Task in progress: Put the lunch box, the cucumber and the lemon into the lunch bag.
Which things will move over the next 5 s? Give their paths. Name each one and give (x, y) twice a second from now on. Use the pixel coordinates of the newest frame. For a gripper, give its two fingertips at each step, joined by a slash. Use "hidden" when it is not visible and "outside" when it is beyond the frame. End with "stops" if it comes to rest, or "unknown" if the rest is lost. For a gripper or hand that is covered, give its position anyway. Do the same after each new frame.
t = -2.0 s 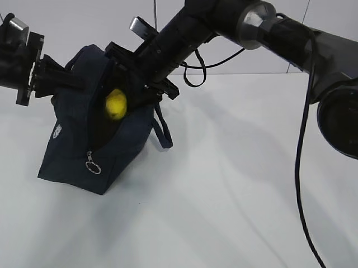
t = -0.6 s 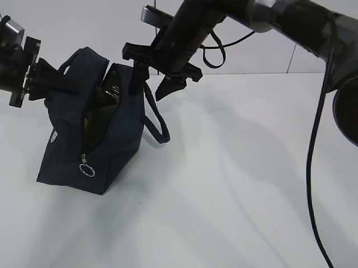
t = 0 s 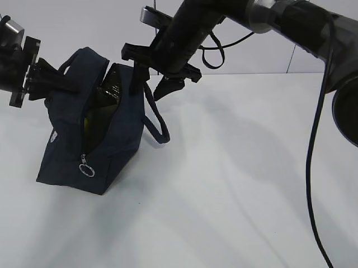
navy lunch bag: (93, 125) (97, 124) (118, 122) (163, 121) (184, 121) stops
yellow lemon: (85, 125) hidden hidden (182, 124) hidden hidden hidden hidden hidden hidden hidden
robot's left gripper: (82, 92)/(82, 92) (83, 89)/(83, 89) (114, 90)/(114, 89) (164, 87)/(164, 87) (170, 98)/(170, 97) (165, 107)/(169, 94) (139, 101)/(144, 90) (108, 93)/(116, 87) (37, 82)/(48, 83) (8, 51)/(19, 52) (3, 37)/(14, 38)
robot's right gripper: (131, 93)/(152, 98) (145, 102)/(146, 102) (166, 84)/(166, 84) (210, 80)/(211, 80) (215, 78)/(216, 78) (203, 80)/(222, 75) (204, 69)/(224, 64) (212, 33)/(234, 27) (219, 12)/(242, 7) (235, 24)/(260, 19) (293, 58)/(320, 51)

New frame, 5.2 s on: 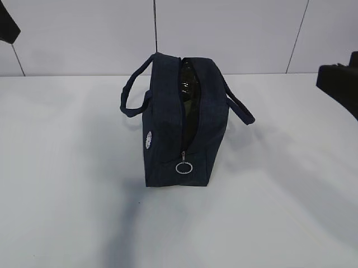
robot's left gripper: (5, 37)/(16, 37) outside/(11, 29) outside outside outside outside outside outside outside stops
robot's right gripper: (321, 75)/(348, 62) (322, 116)/(348, 100) (275, 157)/(295, 138) (232, 183)/(249, 165) (220, 189)/(237, 174) (231, 179)/(249, 168) (233, 181)/(251, 167) (231, 200)/(248, 185) (214, 191)/(231, 176) (204, 192)/(219, 178) (192, 190)/(206, 174)

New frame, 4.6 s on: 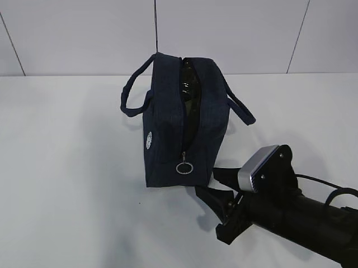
robot's right gripper: (199, 192)/(214, 176) (190, 188)/(205, 173) (184, 176)/(198, 162) (180, 177)/(195, 164) (173, 175)/(188, 161) (170, 177)/(184, 164) (170, 182)/(184, 169) (168, 185)/(181, 172) (166, 185)/(180, 173) (168, 181)/(178, 173) (170, 172)/(178, 166)

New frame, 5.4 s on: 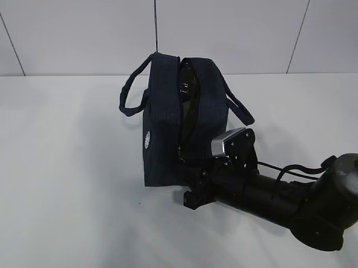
robot's left gripper: outside outside outside (51, 148)/(61, 155) (103, 161)/(115, 172) (140, 169)/(152, 182) (153, 156)/(165, 169) (157, 155)/(169, 168) (163, 161)/(163, 161) stops
robot's right gripper: (174, 168)/(176, 167) (175, 168)/(175, 168) (178, 159)/(178, 159) (179, 156)/(179, 156) (180, 157)/(180, 157) (180, 157)/(181, 156) (181, 156)/(181, 156) (181, 155)/(182, 155) (182, 153)/(182, 153) (186, 140)/(186, 139) (195, 117)/(195, 116)

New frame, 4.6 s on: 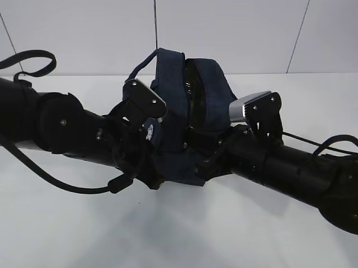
robot's right gripper: (187, 136)/(187, 135) (197, 112)/(198, 112) (194, 87)/(194, 87) (194, 67)/(195, 67) (195, 53)/(196, 52) (187, 46)/(187, 46) (180, 46)/(180, 46) (178, 42)/(178, 42) (188, 41)/(189, 41) stops

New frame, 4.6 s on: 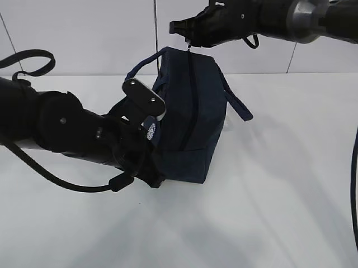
navy lunch bag: (185, 116) (185, 115) (185, 115) (183, 116) (182, 118) (180, 120) (174, 128) (168, 135) (167, 136) (166, 137) (164, 138)
robot's left gripper: (164, 161)/(164, 161) (156, 148)/(165, 154) (139, 89)/(155, 92) (163, 65)/(178, 65) (173, 86)/(184, 86) (173, 97)/(174, 97) (166, 102)/(166, 102) (160, 105)/(161, 105) (159, 108)/(159, 108) (154, 83)/(169, 88) (164, 84)/(177, 88)
robot's right gripper: (190, 40)/(190, 40) (189, 39)/(190, 39) (190, 38)/(190, 38) (189, 40)/(190, 40) (189, 40)/(190, 40) (190, 45)/(190, 45) (189, 56)/(189, 56) (191, 66)/(192, 66) (192, 78)/(193, 78) (192, 77)/(192, 77) (191, 72)/(192, 72)

